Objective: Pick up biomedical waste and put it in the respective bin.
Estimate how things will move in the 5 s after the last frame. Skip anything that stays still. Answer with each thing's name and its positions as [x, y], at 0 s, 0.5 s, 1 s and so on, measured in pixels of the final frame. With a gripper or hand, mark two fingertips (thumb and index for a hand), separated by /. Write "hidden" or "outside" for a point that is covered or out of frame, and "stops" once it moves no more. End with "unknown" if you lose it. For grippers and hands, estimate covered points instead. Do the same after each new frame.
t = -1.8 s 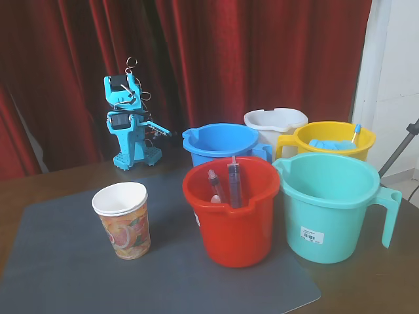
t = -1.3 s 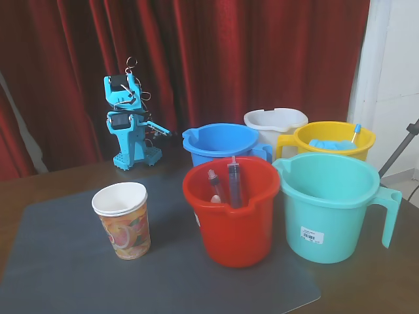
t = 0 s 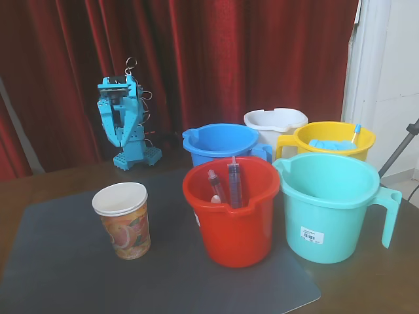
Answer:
fruit-patterned paper cup: [122, 220] [122, 220] [122, 220] [122, 220] [122, 222] [122, 226] [126, 229] [138, 231] [138, 234] [142, 235] [148, 235]
gripper: [122, 148]/[122, 148] [140, 154]/[106, 161] [146, 184]/[111, 191] [149, 197]/[93, 211] [164, 216]/[108, 233] [170, 240]/[113, 261] [166, 247]/[133, 259] [162, 237]/[120, 255] [161, 232]/[112, 257] [177, 219]/[128, 247] [177, 207]/[127, 236]

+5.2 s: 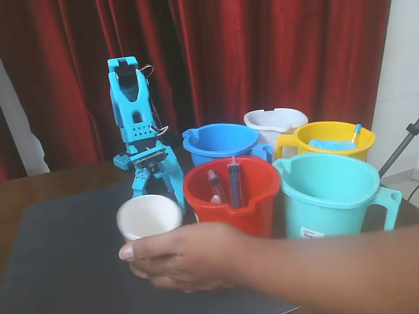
fruit-patterned paper cup: [150, 235] [165, 249] [143, 241] [124, 227] [120, 222] [126, 222] [136, 224] [131, 191] [133, 76] [174, 61] [224, 76]
human hand: [120, 254]/[131, 263] [134, 260]/[137, 249] [128, 238]/[118, 244] [119, 216]/[105, 238] [112, 209]/[103, 234] [104, 217]/[101, 239] [81, 232]/[94, 260] outside outside outside outside
gripper: [178, 210]/[127, 237] [149, 221]/[148, 222] [145, 224]/[103, 238] [142, 216]/[92, 231] [144, 209]/[95, 225] [145, 213]/[94, 230] [139, 223]/[135, 224] [129, 196]/[126, 197] [112, 36]/[109, 37] [174, 43]/[171, 45] [228, 66]/[225, 68]

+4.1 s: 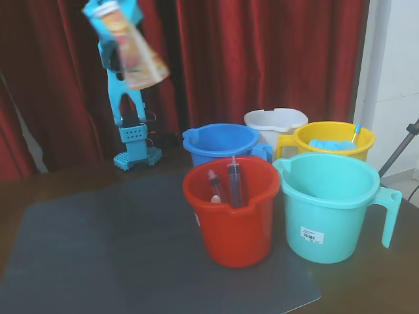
fruit-patterned paper cup: [134, 49] [184, 64] [234, 79] [282, 102] [308, 89] [306, 80] [300, 90] [302, 120] [327, 201] [329, 204] [329, 205]
gripper: [126, 34]/[123, 35] [178, 53]/[175, 54] [240, 66]/[237, 68] [284, 90]/[281, 92] [306, 77]/[304, 80] [302, 68]/[300, 70] [303, 65]/[293, 77] [313, 61]/[296, 82] [313, 61]/[295, 83] [213, 85]/[208, 85] outside

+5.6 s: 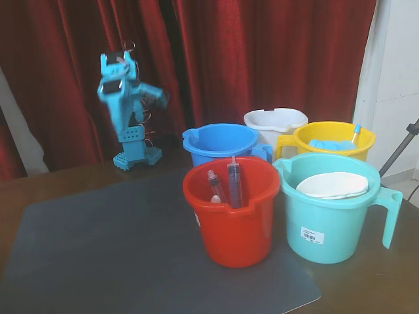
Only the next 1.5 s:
gripper: [124, 136]/[124, 136] [128, 169]/[128, 169] stops

